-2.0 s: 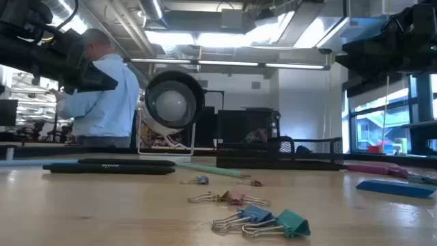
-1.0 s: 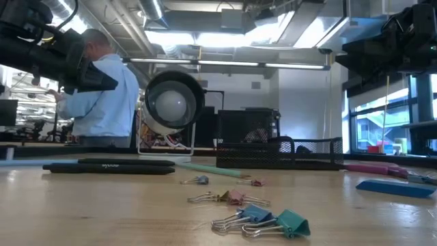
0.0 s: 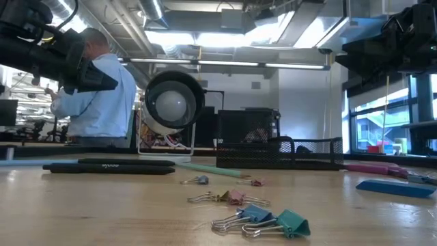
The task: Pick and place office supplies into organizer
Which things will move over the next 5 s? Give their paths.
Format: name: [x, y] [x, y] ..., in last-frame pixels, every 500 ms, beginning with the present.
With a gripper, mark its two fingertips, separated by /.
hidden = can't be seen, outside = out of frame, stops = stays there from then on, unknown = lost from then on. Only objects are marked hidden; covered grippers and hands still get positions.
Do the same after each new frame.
robot's right gripper: [341, 49]/[335, 59] [341, 49]/[335, 59] [338, 51]/[334, 64] [337, 51]/[333, 65] [337, 50]/[333, 65] [342, 27]/[334, 52] [337, 11]/[331, 36] [320, 44]/[334, 64] [352, 86]/[372, 95] [362, 131]/[383, 131] [358, 156]/[380, 157]

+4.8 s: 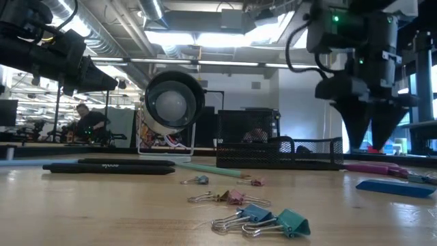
pink-handled scissors: [386, 170] [386, 170] [386, 170] [386, 170] [386, 170] [386, 170] [385, 169] [385, 169] [386, 165] [369, 139] [331, 93]
robot's right gripper: [356, 151]/[377, 152] [356, 161]/[378, 161] [352, 169]/[375, 168] [353, 168]/[376, 167] [352, 168]/[375, 168] [361, 177]/[380, 176] [366, 178]/[380, 177] [367, 177]/[378, 176] [371, 165]/[382, 165] [368, 149]/[378, 150] [312, 76]/[320, 81]

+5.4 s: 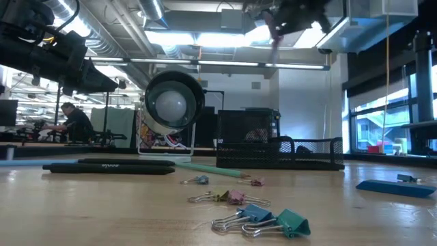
pink-handled scissors: [272, 36] [250, 67] [237, 91] [237, 102] [236, 105] [233, 108] [230, 110] stops
robot's right gripper: [265, 29]/[271, 34] [235, 58]/[241, 60] [228, 79]/[235, 79] [229, 96]/[235, 95] [228, 99]/[235, 98] [226, 100]/[235, 99] [224, 81]/[233, 82] [233, 36]/[241, 48] [279, 57]/[289, 76] [339, 115]/[349, 127] [371, 154]/[381, 164]

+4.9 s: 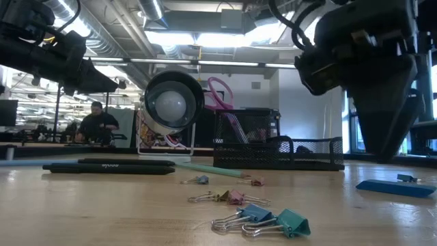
blue eraser: [395, 189] [395, 189] [395, 189] [395, 189] [395, 188] [394, 188] [386, 176] [336, 121] [258, 80] [244, 100] [249, 132]
robot's right gripper: [373, 154]/[382, 164] [362, 154]/[376, 169] [384, 194]/[393, 199] [378, 198]/[387, 199] [375, 204]/[383, 195] [378, 202]/[383, 197] [377, 196]/[380, 193] [323, 116]/[324, 115] [250, 75]/[252, 77] [241, 103]/[242, 104] [242, 136]/[243, 135]

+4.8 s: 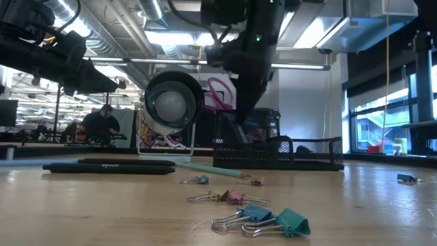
blue eraser: [244, 124] [256, 146] [257, 152] hidden hidden hidden hidden hidden hidden hidden hidden
robot's left gripper: [115, 91]/[118, 88] [115, 91]/[118, 88] [115, 91]/[118, 88] [115, 91]/[118, 88] [120, 80]/[120, 77] [121, 41]/[117, 34] [122, 30]/[113, 23] [122, 42]/[109, 33] [92, 87]/[76, 78] [69, 148]/[49, 148] [63, 171]/[42, 176]
robot's right gripper: [237, 125]/[239, 124] [249, 146]/[250, 145] [250, 148]/[252, 146] [250, 148]/[253, 145] [241, 102]/[245, 103] [251, 28]/[255, 37] [271, 23]/[276, 32] [292, 54]/[297, 60] [306, 55]/[309, 61] [307, 63]/[309, 68] [307, 63]/[309, 68]

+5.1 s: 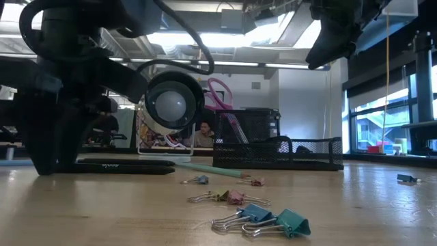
black pen with white logo: [109, 169] [109, 169] [108, 169] [123, 146] [205, 32] [236, 9] [261, 2] [265, 2] [269, 1] stops
robot's left gripper: [62, 173]/[42, 178] [61, 175]/[49, 179] [61, 176]/[54, 179] [76, 156]/[70, 157] [173, 54]/[170, 54] [210, 26]/[206, 30] [237, 13]/[234, 18] [239, 15]/[236, 19] [244, 14]/[241, 18] [243, 10]/[239, 16] [243, 9]/[236, 20]
robot's right gripper: [307, 63]/[309, 68] [307, 63]/[309, 68] [308, 62]/[310, 68] [310, 59]/[312, 67] [312, 30]/[311, 46] outside/[295, 15] outside/[270, 18] outside/[257, 17] outside/[252, 12] [251, 3]/[252, 8] [252, 1]/[252, 7]

